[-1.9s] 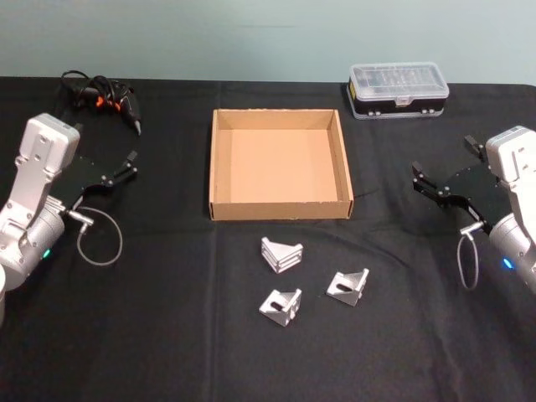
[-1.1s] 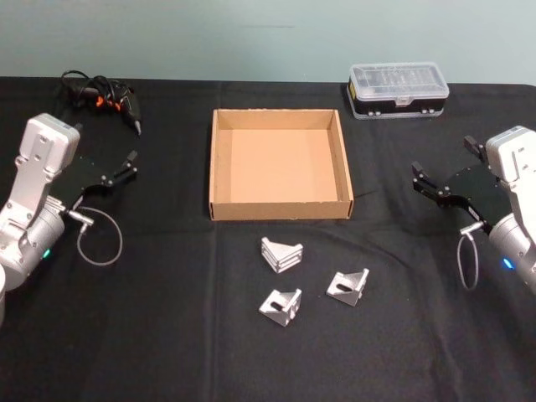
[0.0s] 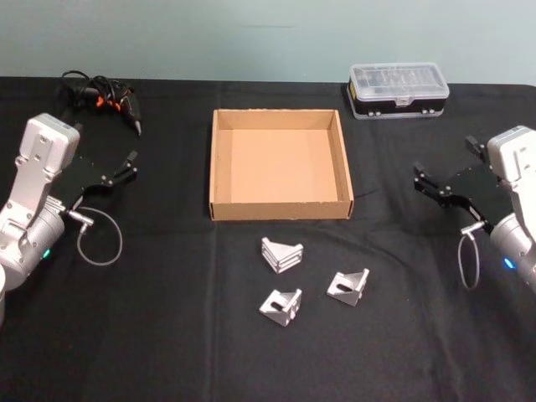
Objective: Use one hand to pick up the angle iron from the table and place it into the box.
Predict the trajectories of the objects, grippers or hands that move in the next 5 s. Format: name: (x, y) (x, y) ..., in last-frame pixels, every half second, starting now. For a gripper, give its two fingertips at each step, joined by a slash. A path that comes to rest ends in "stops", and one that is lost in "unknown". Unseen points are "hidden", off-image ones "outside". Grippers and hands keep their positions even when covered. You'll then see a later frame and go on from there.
robot's right gripper: (417, 167)/(467, 142) (413, 151)/(464, 125) (417, 143)/(469, 111) (405, 186)/(449, 149) (375, 258)/(407, 218) (369, 294)/(396, 250) (359, 309)/(384, 264) (350, 313)/(374, 267) (343, 312)/(366, 267) (337, 306)/(358, 261) (342, 305)/(364, 260)

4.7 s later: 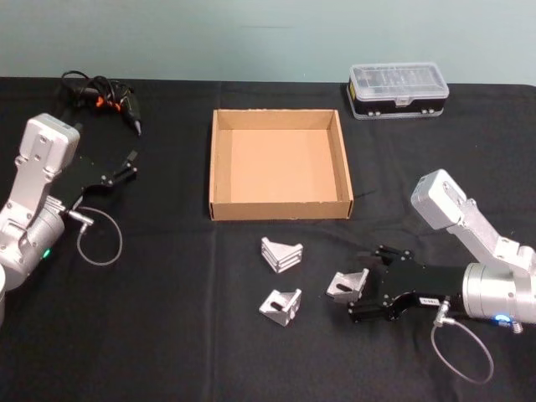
silver angle bracket: (348, 286) (348, 286) (348, 286) (341, 263) (326, 204) (313, 153) (305, 137) (299, 134) (294, 152) stops
robot's right gripper: (339, 305)/(361, 260) (342, 304)/(363, 262) (345, 295)/(357, 271) (347, 285)/(358, 264) (345, 204)/(360, 183) (304, 159)/(321, 142) (300, 138)/(317, 124) (292, 133)/(307, 119) (288, 142)/(305, 128) (282, 144)/(315, 115) (298, 146)/(334, 110)

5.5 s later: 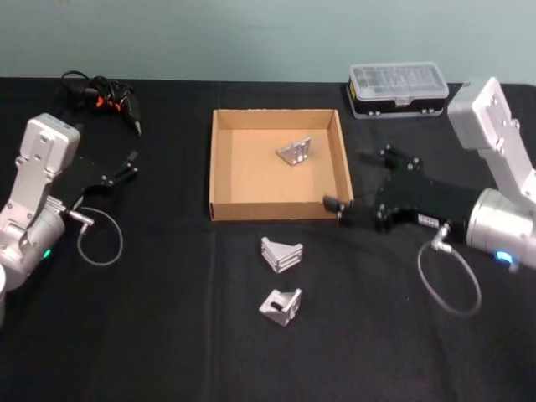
silver angle bracket: (281, 307) (281, 307) (281, 307) (281, 307) (281, 307) (281, 307) (281, 307) (281, 307) (280, 307) (276, 309) (277, 277)
robot's right gripper: (328, 200)/(362, 155) (325, 277)/(352, 224) (299, 332)/(324, 278) (295, 324)/(324, 274) (282, 334)/(311, 284) (275, 334)/(303, 285) (270, 332)/(299, 284) (267, 333)/(296, 285) (268, 332)/(294, 289) (270, 318)/(284, 295) (267, 311)/(281, 287)

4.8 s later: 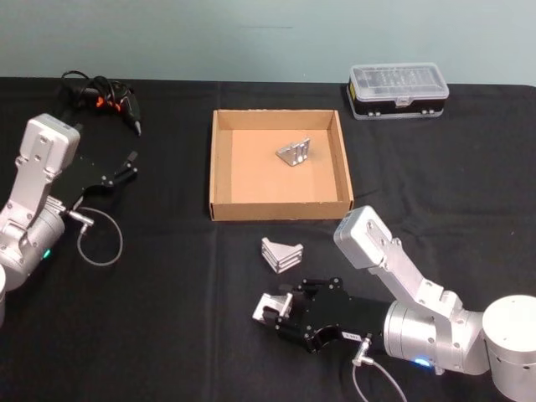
silver angle bracket: (273, 309) (284, 230) (282, 182) (282, 165) (296, 166) (310, 167) (315, 166) stops
robot's right gripper: (269, 317)/(282, 294) (274, 251)/(291, 228) (276, 181)/(294, 162) (270, 168)/(287, 152) (287, 168)/(305, 153) (285, 176)/(314, 151) (286, 165)/(326, 134) (305, 203)/(346, 165) (299, 268)/(336, 226) (292, 282)/(326, 242) (273, 274)/(308, 235)

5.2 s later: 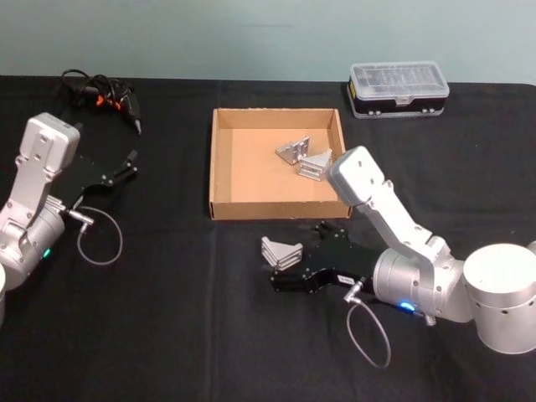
silver angle bracket: (281, 255) (281, 255) (281, 255) (281, 255) (281, 254) (279, 249) (277, 216) (285, 172) (277, 159) (273, 162) (276, 172)
robot's right gripper: (267, 272)/(301, 233) (261, 274)/(296, 235) (261, 274)/(296, 236) (263, 275)/(297, 238) (267, 268)/(291, 242) (269, 263)/(285, 246) (265, 226)/(282, 207) (279, 171)/(298, 155) (263, 165)/(280, 151) (261, 162)/(278, 148) (261, 171)/(277, 156)

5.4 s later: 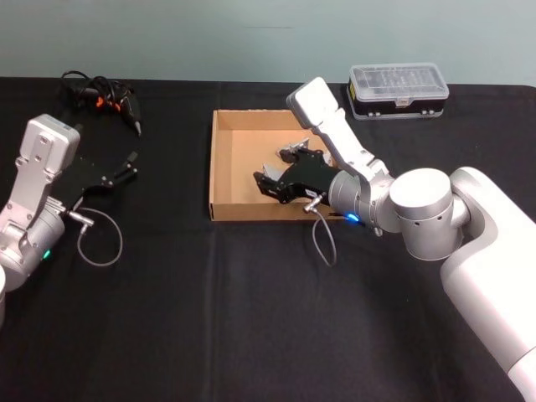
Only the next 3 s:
robot's right gripper: (259, 177)/(281, 157) (252, 170)/(290, 137) (297, 132)/(343, 101) (364, 148)/(412, 124) (390, 161)/(438, 139) stops

